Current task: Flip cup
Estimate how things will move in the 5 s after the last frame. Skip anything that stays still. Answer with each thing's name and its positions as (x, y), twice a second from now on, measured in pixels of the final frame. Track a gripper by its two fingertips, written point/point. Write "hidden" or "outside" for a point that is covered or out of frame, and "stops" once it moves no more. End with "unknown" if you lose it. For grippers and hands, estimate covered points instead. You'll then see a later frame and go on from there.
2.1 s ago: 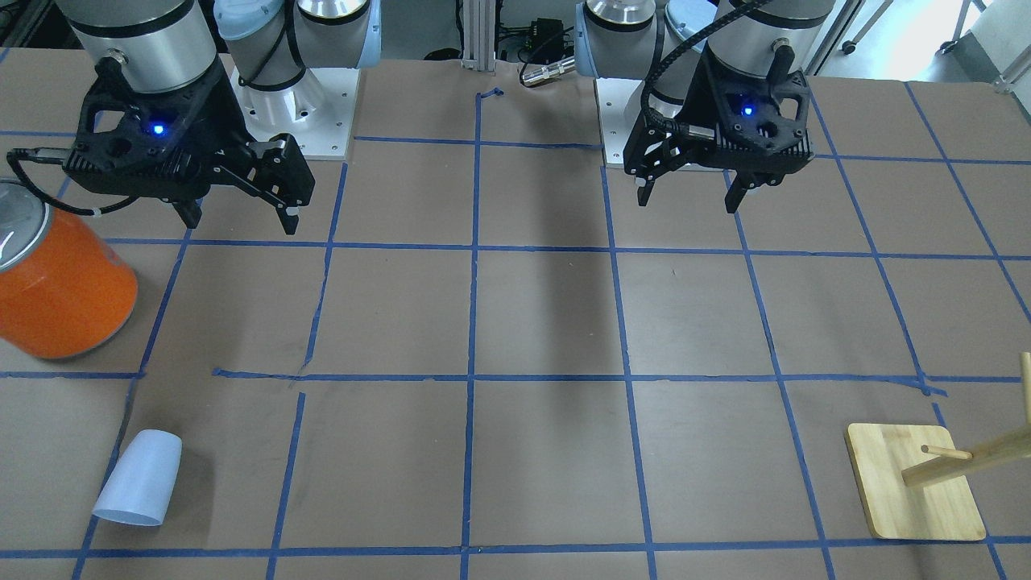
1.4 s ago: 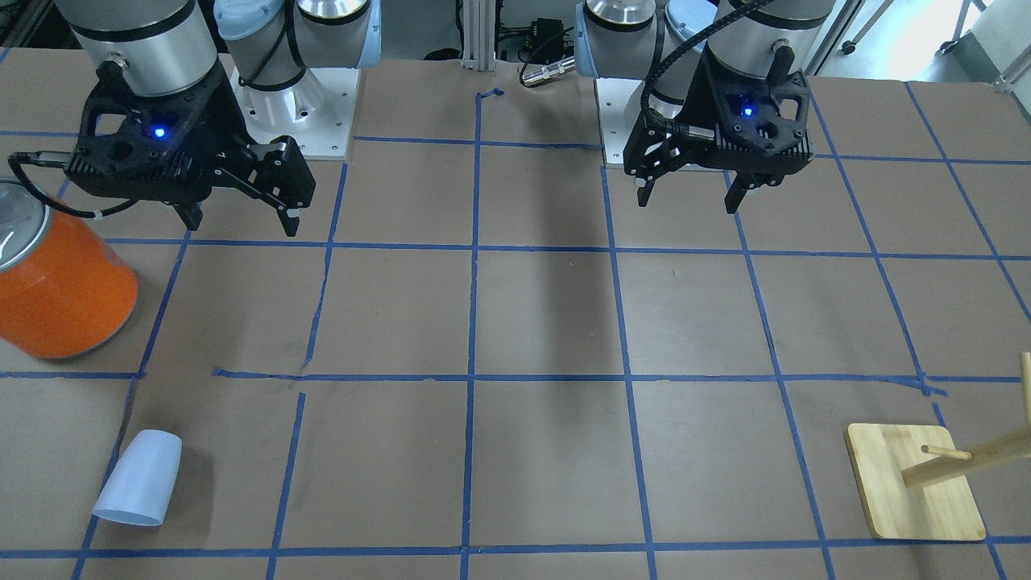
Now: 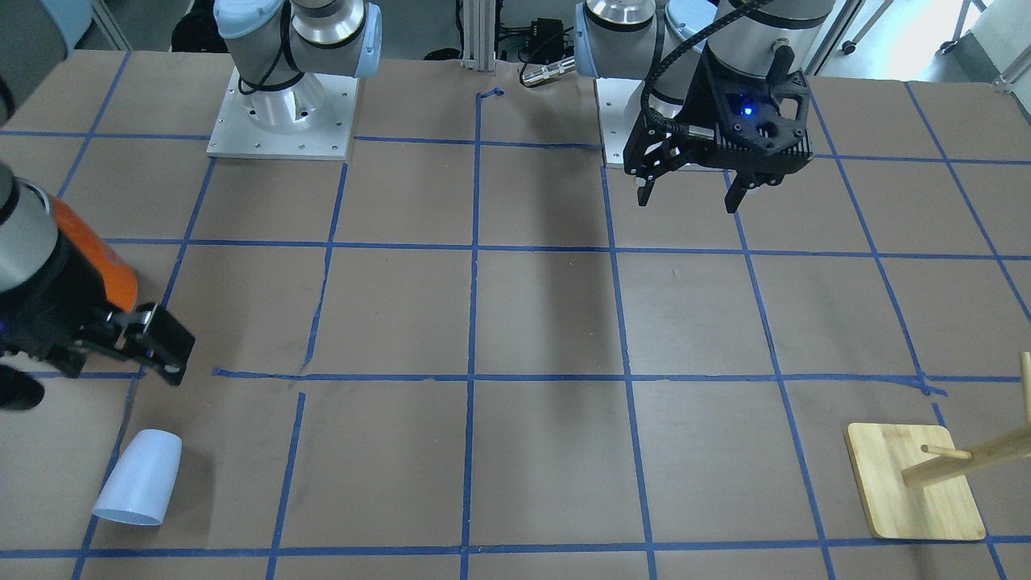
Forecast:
light blue cup: (140, 478) (140, 478) (140, 478) (140, 478) (140, 478) (143, 479) (213, 483) (286, 484) (372, 462) (458, 439) (484, 420)
robot's right gripper: (180, 374)/(87, 366) (145, 485)/(64, 474) (149, 480)/(76, 470) (166, 484)/(98, 475) (174, 489)/(109, 482) (172, 491)/(117, 485) (202, 490)/(141, 495) (317, 469)/(258, 499) (430, 435)/(389, 482) (483, 408)/(466, 460) (507, 388)/(503, 437)

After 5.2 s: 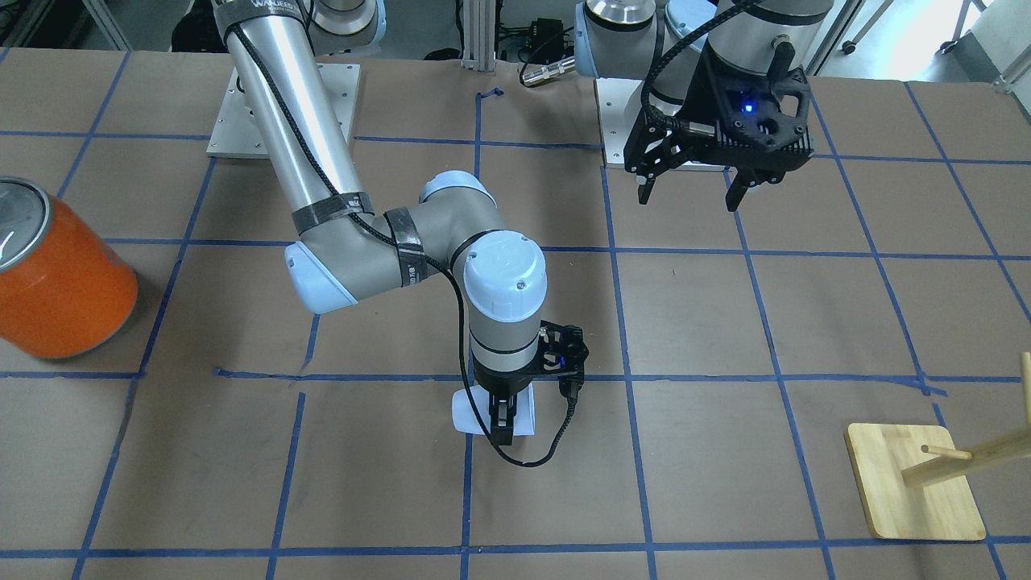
robot's left gripper: (725, 207)/(646, 201) (726, 206)/(646, 199) (725, 206)/(646, 200) (726, 206)/(646, 199) (732, 198)/(652, 191) (739, 194)/(661, 185) (670, 287)/(609, 265) (617, 337)/(570, 310) (587, 374)/(549, 350) (575, 409)/(540, 386) (555, 415)/(524, 392)
robot's right gripper: (505, 385)/(503, 433) (506, 385)/(506, 432) (508, 378)/(508, 430) (506, 368)/(503, 425) (488, 344)/(470, 403) (372, 288)/(313, 345) (299, 225)/(209, 261) (303, 199)/(209, 209) (303, 194)/(213, 191) stops

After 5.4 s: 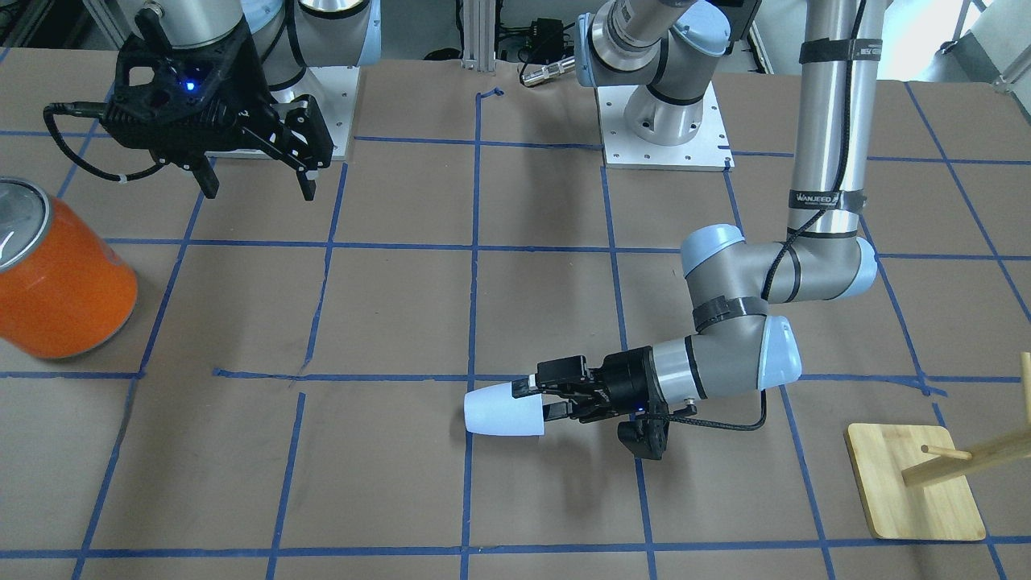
light blue cup: (506, 408) (504, 408) (502, 409) (499, 409) (503, 420) (510, 431) (597, 444) (686, 441) (708, 447) (739, 454) (735, 454)
robot's left gripper: (538, 411)/(512, 389) (534, 408)/(508, 390) (521, 402)/(504, 394) (513, 401)/(507, 399) (511, 402)/(510, 401) (524, 428)/(522, 428) (578, 439)/(577, 439) (670, 424)/(667, 424) (723, 422)/(720, 421) (722, 441)/(719, 440) (722, 446)/(708, 441)

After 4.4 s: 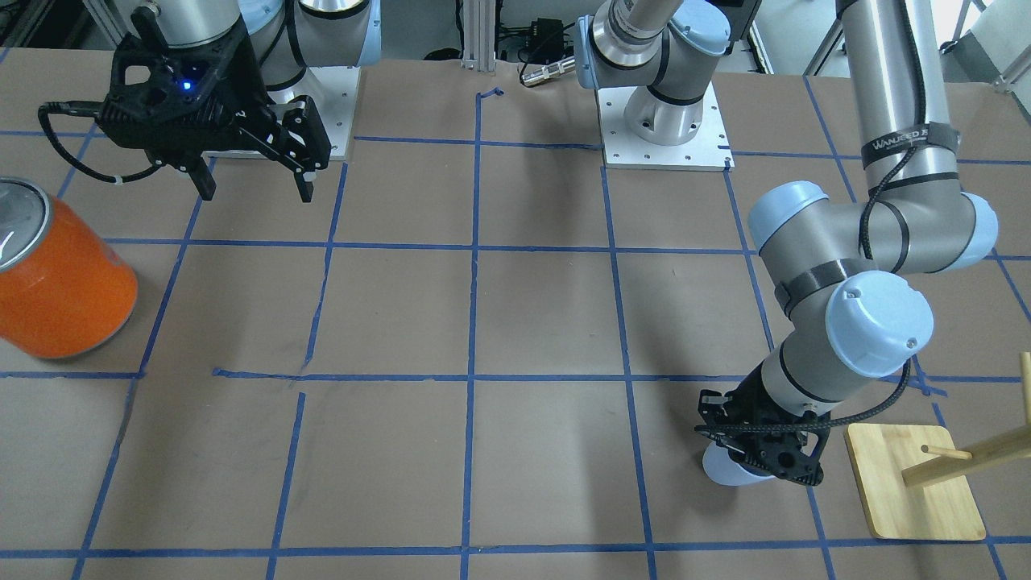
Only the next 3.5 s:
robot's left gripper: (723, 440)/(720, 439) (719, 445)/(711, 442) (741, 431)/(687, 412) (749, 331)/(675, 319) (733, 217)/(653, 214) (741, 174)/(659, 172) stops

